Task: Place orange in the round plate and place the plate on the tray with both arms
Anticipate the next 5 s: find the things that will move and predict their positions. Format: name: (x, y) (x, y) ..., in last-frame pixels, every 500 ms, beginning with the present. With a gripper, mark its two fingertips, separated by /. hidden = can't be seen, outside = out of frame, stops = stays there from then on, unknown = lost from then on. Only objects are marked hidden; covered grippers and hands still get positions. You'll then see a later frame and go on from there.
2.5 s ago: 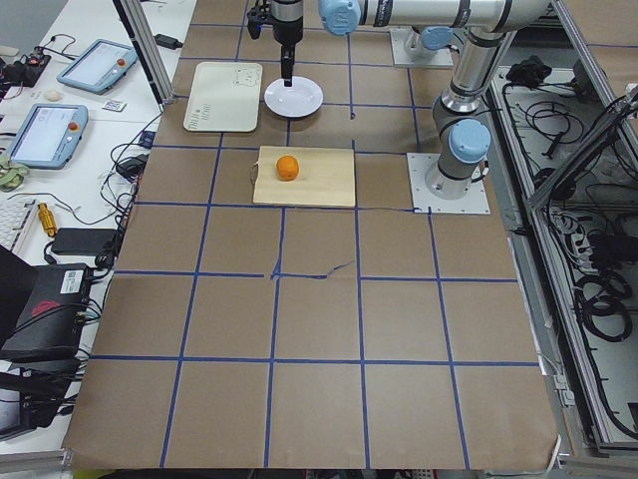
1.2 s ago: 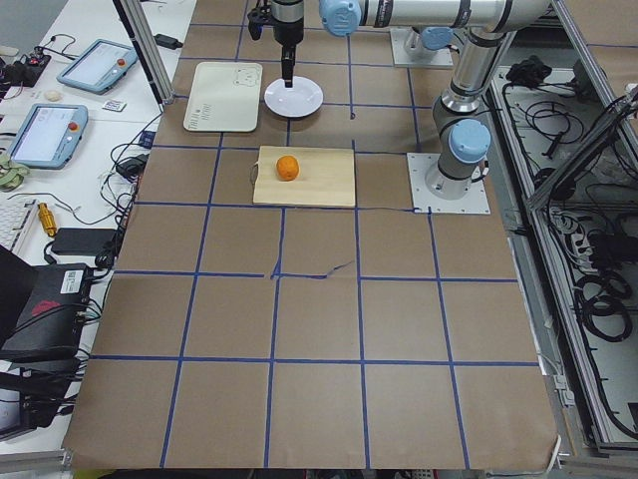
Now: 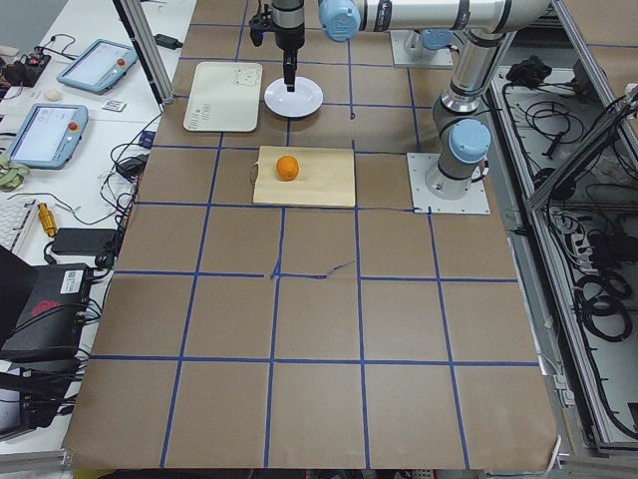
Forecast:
orange: (287, 168) (287, 168) (287, 168) (287, 169) (287, 171) (286, 173) (287, 172) (289, 170) (290, 166) (287, 156) (282, 130)
robot's left gripper: (292, 93)/(293, 72) (290, 117)/(290, 95) (291, 148)/(288, 126) (296, 170)/(292, 150) (293, 177)/(288, 158) (296, 173)/(289, 153) (297, 174)/(290, 155) (293, 179)/(286, 160) (288, 180)/(283, 165) (287, 171)/(281, 158) (278, 145)/(271, 132)

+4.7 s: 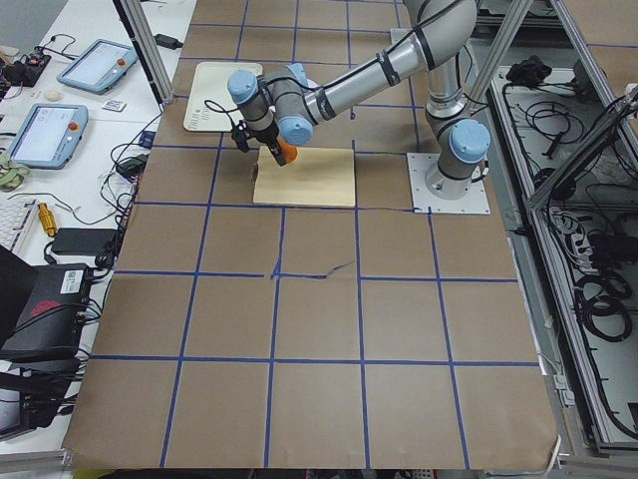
orange: (286, 152) (278, 112) (280, 92) (290, 95) (294, 100) (287, 101) (287, 101) (287, 101) (287, 101) (286, 100) (279, 96)
robot's left gripper: (284, 164)/(277, 150) (277, 127)/(269, 114) (278, 102)/(271, 89) (283, 96)/(275, 78) (269, 113)/(264, 95) (269, 126)/(262, 109) (269, 126)/(261, 109) (273, 118)/(275, 99) (286, 101)/(288, 80) (305, 97)/(306, 76) (307, 99)/(307, 78)
robot's right gripper: outside outside outside outside outside (282, 32)/(284, 25) (288, 62)/(291, 58) (291, 80)/(295, 76) (293, 88)/(297, 84) stops

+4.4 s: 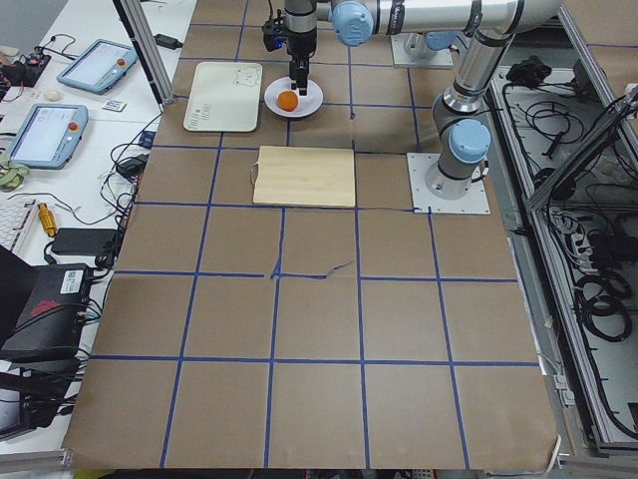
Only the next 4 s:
orange: (287, 101) (279, 97) (272, 93) (246, 88) (219, 84) (218, 86) stops
white round plate: (293, 97) (285, 92) (277, 87) (253, 83) (227, 79) (227, 82) (226, 85) stops
robot's right gripper: (294, 90)/(297, 87) (294, 90)/(295, 88) (284, 80)/(284, 80) (266, 68)/(266, 68) (234, 71)/(235, 71) (232, 74)/(233, 74) (225, 60)/(232, 56) (232, 23)/(238, 14) outside

